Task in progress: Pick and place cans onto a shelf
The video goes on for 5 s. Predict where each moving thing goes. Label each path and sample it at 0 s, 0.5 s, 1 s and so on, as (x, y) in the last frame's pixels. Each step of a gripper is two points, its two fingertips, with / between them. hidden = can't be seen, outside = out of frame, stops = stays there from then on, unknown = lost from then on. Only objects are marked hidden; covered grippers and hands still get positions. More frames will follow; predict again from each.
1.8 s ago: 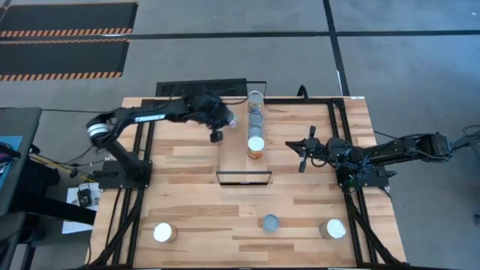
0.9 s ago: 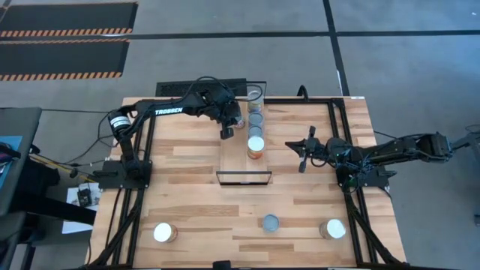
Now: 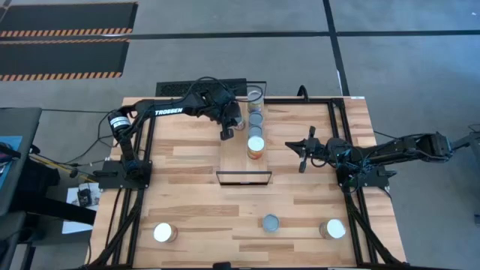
robot's left gripper: (237, 125)/(237, 125) (237, 124)/(237, 126) (232, 116)/(232, 116) (225, 119)/(225, 119) (228, 118)/(228, 118) (229, 117)/(229, 117) (224, 124)/(224, 124) (210, 163)/(210, 163) (203, 198)/(203, 198) (185, 217)/(185, 217) (173, 226)/(173, 226)
robot's right gripper: (285, 143)/(285, 143) (285, 143)/(285, 143) (285, 144)/(285, 143) (285, 144)/(285, 143) (285, 144)/(285, 143) (285, 144)/(285, 143) (285, 143)/(285, 143) (284, 148)/(284, 148) (285, 170)/(285, 170) (286, 176)/(286, 175) (292, 185)/(291, 184)

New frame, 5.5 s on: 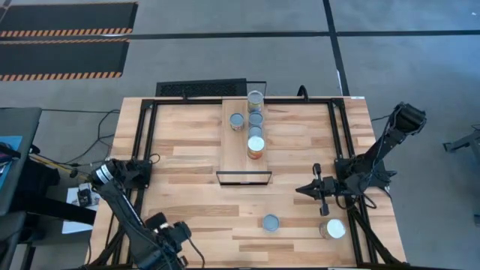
orange can with white lid: (165, 232) (167, 228) (169, 223) (185, 195) (199, 172) (203, 169) (203, 168) (201, 167) (200, 167) (200, 167) (203, 163)
robot's left gripper: (172, 237)/(174, 241) (166, 230)/(170, 237) (169, 231)/(169, 232) (186, 194)/(186, 194) (197, 172)/(197, 172) (202, 169)/(202, 171) (201, 162)/(201, 168) (191, 168)/(191, 170) (192, 177)/(192, 177) (195, 176)/(194, 182) (200, 171)/(200, 174)
robot's right gripper: (296, 191)/(296, 191) (300, 194)/(300, 193) (300, 194)/(300, 193) (301, 199)/(301, 198) (300, 194)/(300, 194) (301, 187)/(301, 187) (301, 187)/(301, 186) (297, 177)/(297, 177) (295, 166)/(295, 166) (297, 164)/(297, 164) (298, 161)/(298, 161)

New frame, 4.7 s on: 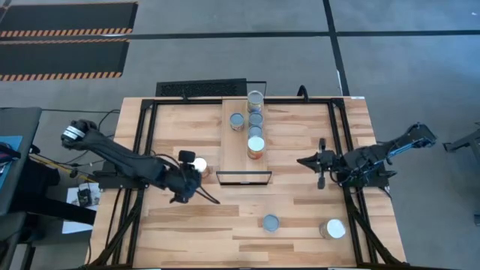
orange can with white lid: (200, 167) (206, 160) (211, 152) (218, 150) (226, 150) (234, 151) (235, 151) (235, 150) stops
robot's left gripper: (198, 173)/(197, 179) (201, 169)/(201, 170) (201, 154)/(201, 154) (218, 152)/(218, 152) (232, 151)/(232, 151) (233, 153)/(233, 153) (234, 153)/(234, 153) (234, 152)/(234, 152) (235, 153)/(235, 153) (237, 151)/(237, 152) (237, 150)/(237, 152)

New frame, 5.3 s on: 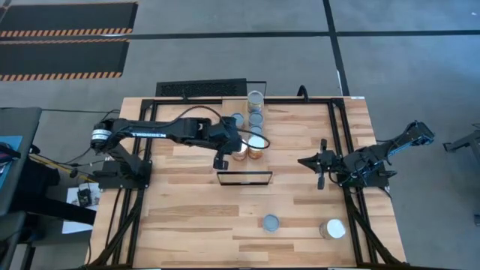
tall blue-labelled can: (332, 229) (332, 229) (332, 229) (332, 229) (332, 229) (332, 229) (330, 227) (330, 224) (325, 225) (306, 231) (269, 225)
robot's left gripper: (237, 146)/(237, 146) (226, 146)/(226, 146) (208, 148)/(208, 148) stops
robot's right gripper: (298, 162)/(298, 161) (295, 165)/(295, 164) (293, 174)/(293, 173) (304, 212)/(304, 212) (333, 237)/(335, 230) (330, 236)/(333, 226) (329, 231)/(329, 230) (330, 232)/(333, 225) (328, 231)/(328, 230) (313, 235)/(313, 235) (279, 227)/(279, 227)

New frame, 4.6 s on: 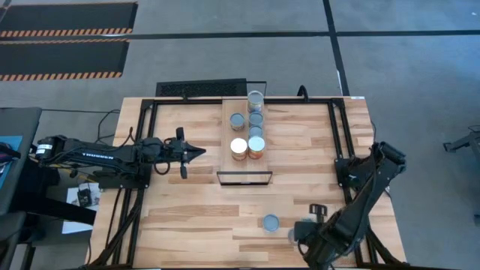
tall blue-labelled can: (302, 232) (261, 223) (232, 212) (225, 205) (225, 203) (225, 203) (225, 203) (225, 203) (225, 204) (224, 205) (222, 207)
robot's left gripper: (206, 150)/(206, 150) (206, 150)/(206, 150) (206, 151)/(206, 151) (206, 151)/(206, 152) (206, 152)/(206, 152) (206, 155)/(206, 155) (205, 168)/(205, 168) (202, 188)/(202, 188) (217, 205)/(216, 206) (225, 205)/(224, 211) (222, 208)/(222, 209)
robot's right gripper: (308, 235)/(308, 235) (271, 226)/(271, 226) (238, 215)/(238, 215) (231, 210)/(231, 210) (229, 207)/(229, 207) (228, 210)/(226, 205) (238, 218)/(238, 218) (269, 207)/(269, 207) (282, 187)/(282, 187) stops

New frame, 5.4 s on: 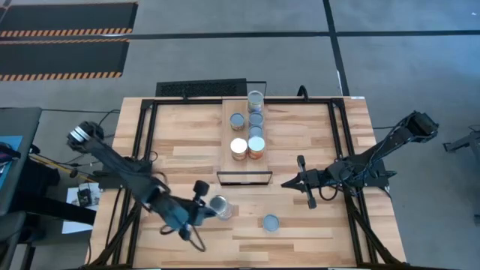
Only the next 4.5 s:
small green can: (237, 121) (237, 121) (237, 121) (237, 121) (237, 121) (234, 122) (230, 122) stops
tall blue-labelled can: (221, 208) (222, 165) (223, 123) (228, 113) (233, 104) (234, 103) (236, 103) (235, 103) (233, 100) (237, 102)
robot's left gripper: (216, 214)/(216, 214) (213, 168)/(213, 168) (219, 127)/(219, 127) (227, 117)/(227, 117) (234, 103)/(234, 103) (237, 101)/(237, 101) (237, 102)/(237, 102) (236, 103)/(236, 103) (234, 100)/(234, 100) (239, 101)/(239, 101)

